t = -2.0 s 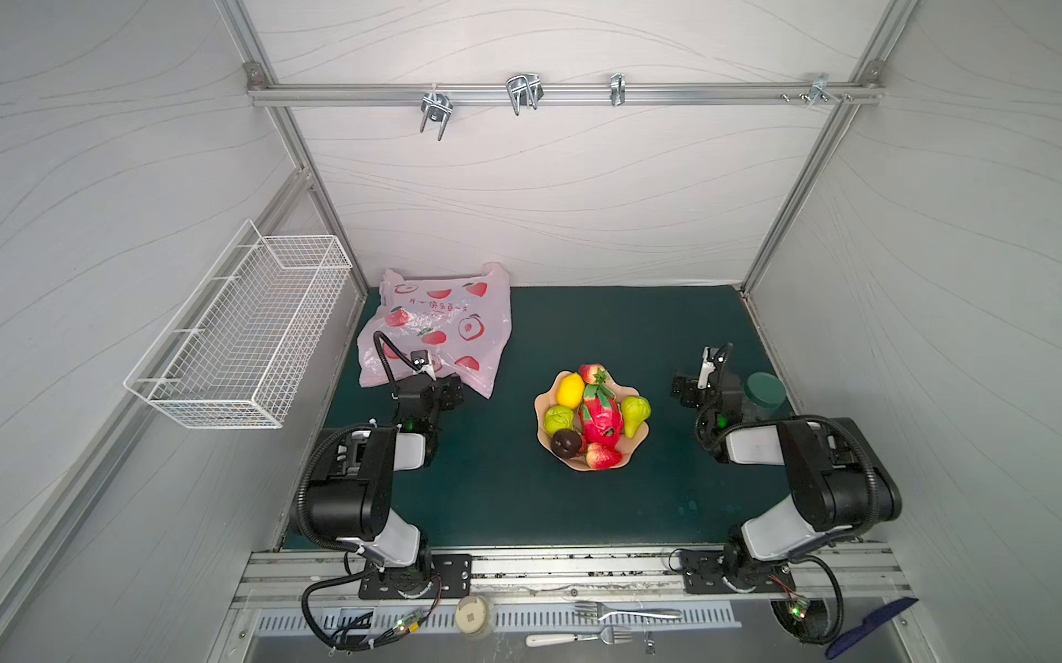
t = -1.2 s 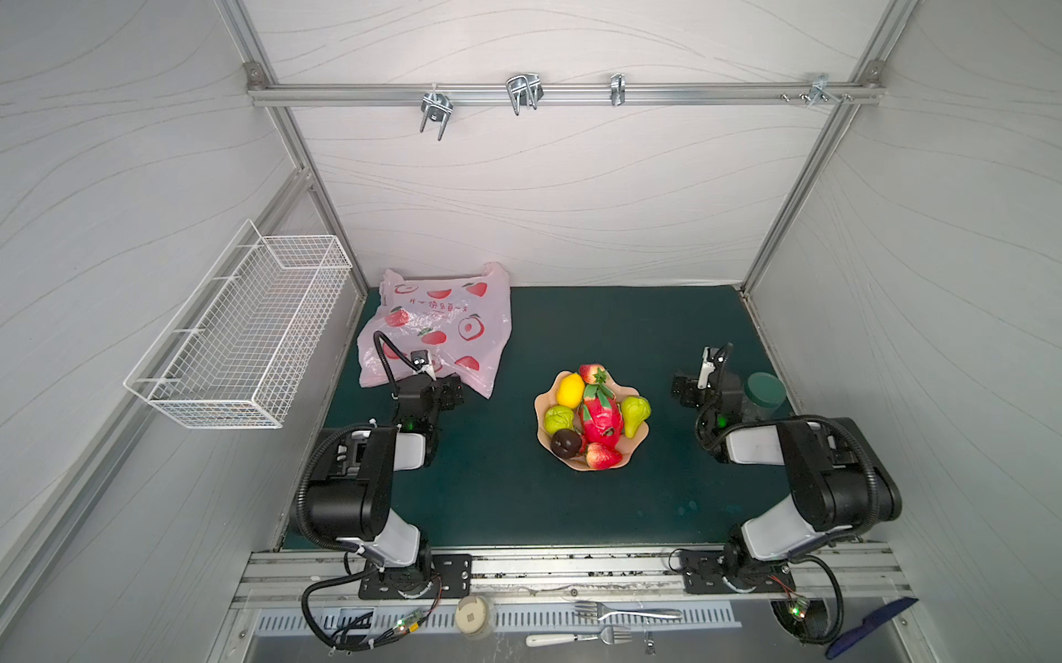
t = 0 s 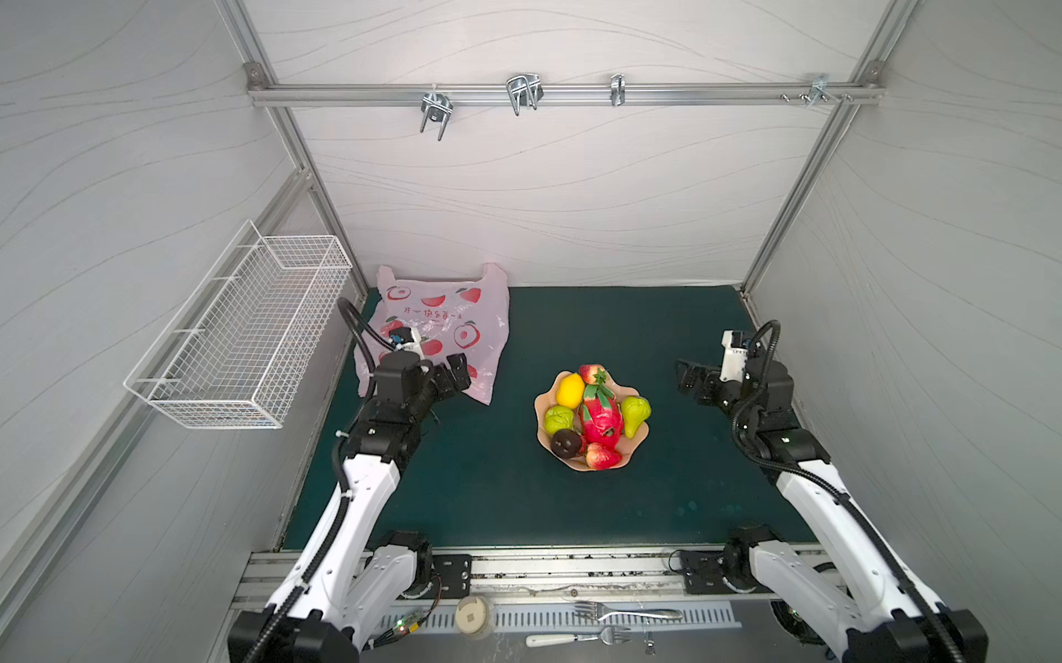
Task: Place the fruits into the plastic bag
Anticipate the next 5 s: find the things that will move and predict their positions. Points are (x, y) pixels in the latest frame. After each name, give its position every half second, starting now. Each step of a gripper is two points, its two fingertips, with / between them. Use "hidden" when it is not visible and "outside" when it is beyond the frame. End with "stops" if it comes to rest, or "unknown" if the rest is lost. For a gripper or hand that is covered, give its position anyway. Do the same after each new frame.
pink printed plastic bag: (438, 331) (437, 333) (437, 332) (448, 346) (461, 378) (463, 401) (466, 406) (463, 397) (463, 394) (457, 390) (446, 382)
left gripper: (470, 380)/(460, 356) (462, 386)/(473, 359) (458, 394)/(478, 371) (460, 413)/(477, 397) (453, 452)/(473, 436) (442, 466)/(467, 443) (437, 410)/(470, 383) (439, 379)/(475, 353) (434, 395)/(472, 370) (398, 400)/(436, 370) (382, 397)/(417, 367)
right gripper: (677, 390)/(677, 361) (677, 404)/(666, 377) (673, 408)/(658, 383) (646, 398)/(632, 376) (592, 379)/(584, 360) (554, 369)/(551, 353) (579, 395)/(568, 378) (600, 417)/(584, 397) (548, 353)/(542, 341) (533, 349)/(531, 339) (544, 354)/(541, 344)

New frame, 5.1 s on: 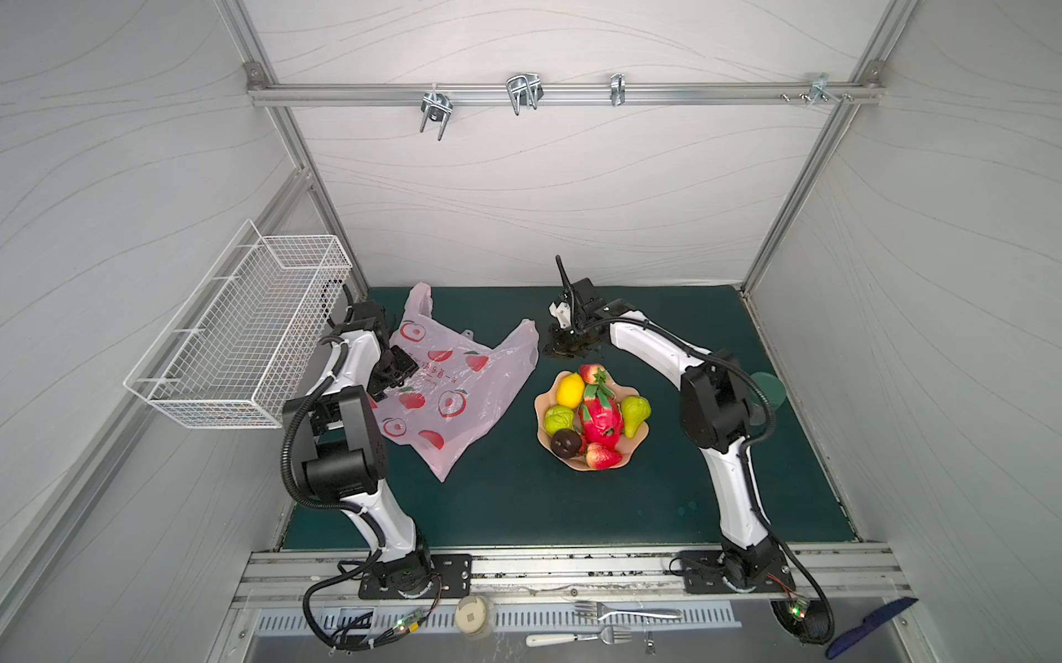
pink printed plastic bag: (445, 381) (444, 382) (443, 383) (465, 376) (472, 384) (464, 397) (468, 404) (471, 403) (471, 403) (477, 404) (483, 406)
left gripper: (380, 396)/(415, 366) (385, 400)/(419, 370) (390, 404)/(423, 375) (390, 402)/(418, 374) (403, 383)/(429, 358) (425, 361)/(450, 339) (466, 394)/(493, 376) (523, 407)/(548, 387) (527, 416)/(544, 403) (500, 413)/(511, 406) (471, 406)/(479, 403)
right gripper: (546, 355)/(543, 345) (530, 354)/(530, 345) (514, 353)/(518, 345) (542, 358)/(545, 351) (533, 401)/(535, 394) (508, 438)/(511, 432) (559, 462)/(538, 436) (649, 483)/(621, 444) (660, 485)/(631, 445) (630, 464)/(605, 432) (589, 445)/(567, 421)

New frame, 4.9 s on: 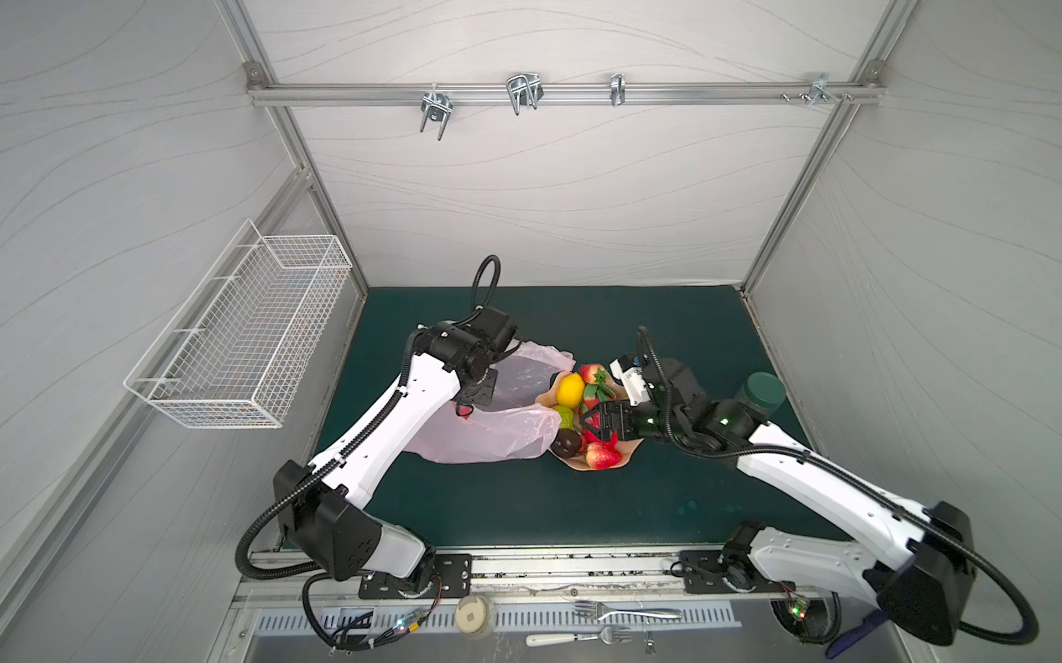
dark brown round fruit: (566, 443) (566, 443) hidden (566, 443) (566, 443) (566, 443) (567, 439) (569, 430) (571, 421) (570, 418) (562, 423)
right gripper: (601, 443)/(579, 418) (543, 452)/(521, 433) (534, 471)/(509, 464) (569, 446)/(551, 428) (575, 453)/(554, 437) (576, 450)/(554, 436) (576, 446)/(555, 432) (577, 439)/(557, 424) (577, 432)/(560, 415) (575, 430)/(559, 410) (568, 435)/(554, 413)

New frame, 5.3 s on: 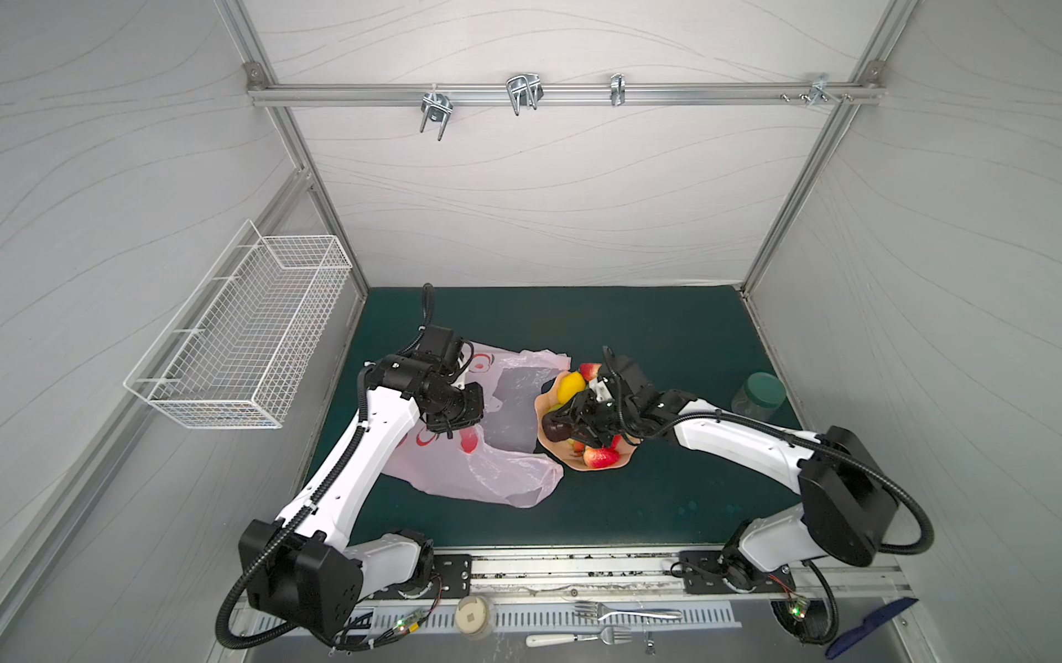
dark brown round fruit: (558, 426) (530, 425) (503, 424) hidden hidden hidden hidden hidden hidden hidden hidden
right gripper: (564, 438)/(551, 414) (535, 436)/(522, 414) (506, 434)/(493, 414) (498, 429)/(486, 409) (494, 426)/(483, 406) (492, 424)/(480, 404) (497, 424)/(486, 408) (516, 420)/(502, 407) (537, 414)/(518, 401) (540, 413)/(522, 400) (570, 415)/(557, 396)

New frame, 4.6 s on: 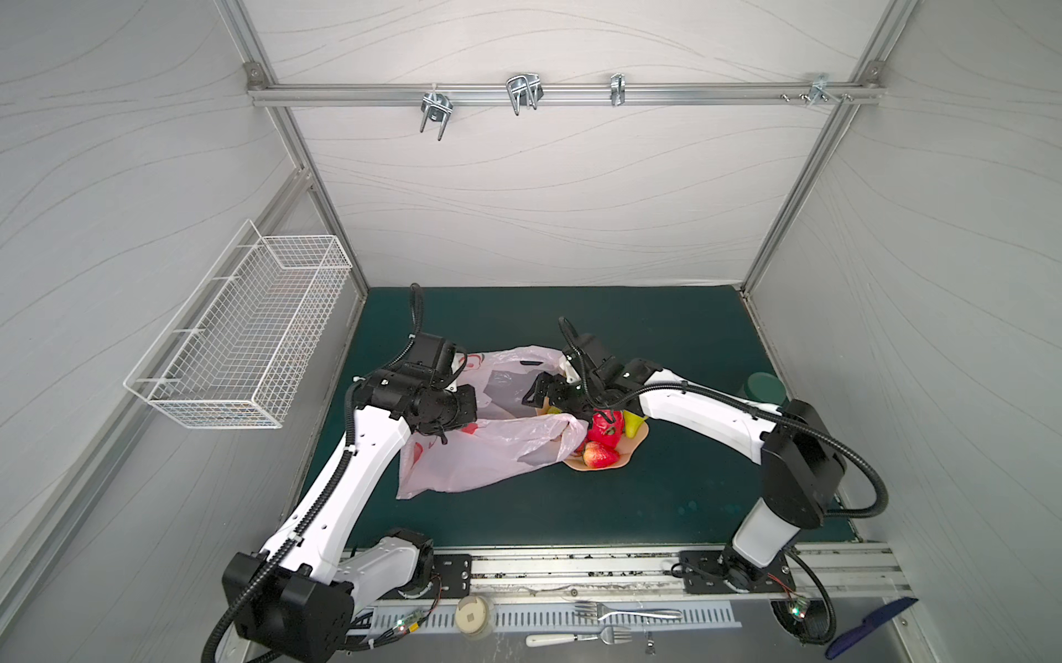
red strawberry: (599, 456) (599, 456) (599, 456) (599, 456) (599, 456) (599, 455) (599, 450) (603, 433) (605, 416) (576, 414) (547, 413)
right gripper: (541, 413)/(523, 399) (578, 415)/(565, 395) (595, 432)/(584, 411) (601, 459)/(586, 443) (602, 461)/(586, 447) (602, 463)/(586, 449) (603, 460)/(587, 444) (608, 445)/(592, 427) (610, 425)/(593, 410) (580, 423)/(562, 407) (550, 421)/(532, 405)

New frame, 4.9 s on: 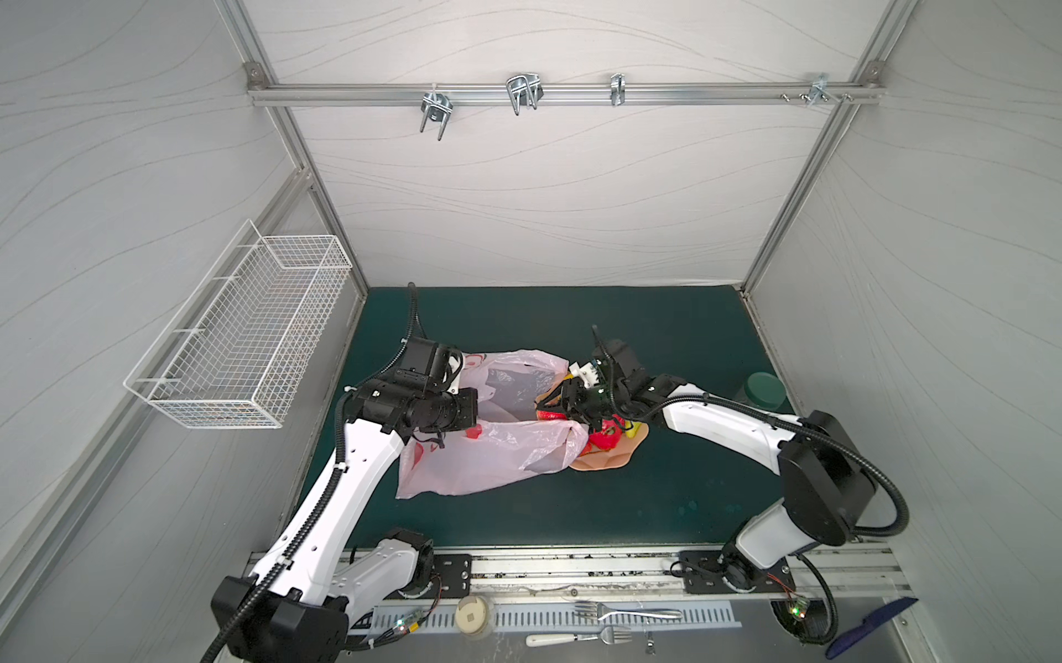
red strawberry: (553, 413) (524, 415) (501, 416) hidden hidden hidden hidden hidden hidden hidden hidden
right gripper: (556, 421)/(538, 404) (527, 422)/(511, 407) (503, 422)/(488, 408) (493, 419)/(481, 403) (493, 419)/(480, 401) (511, 418)/(495, 407) (533, 416)/(513, 404) (563, 403)/(544, 388) (601, 398)/(587, 381) (612, 403)/(600, 387) (623, 407)/(612, 392)

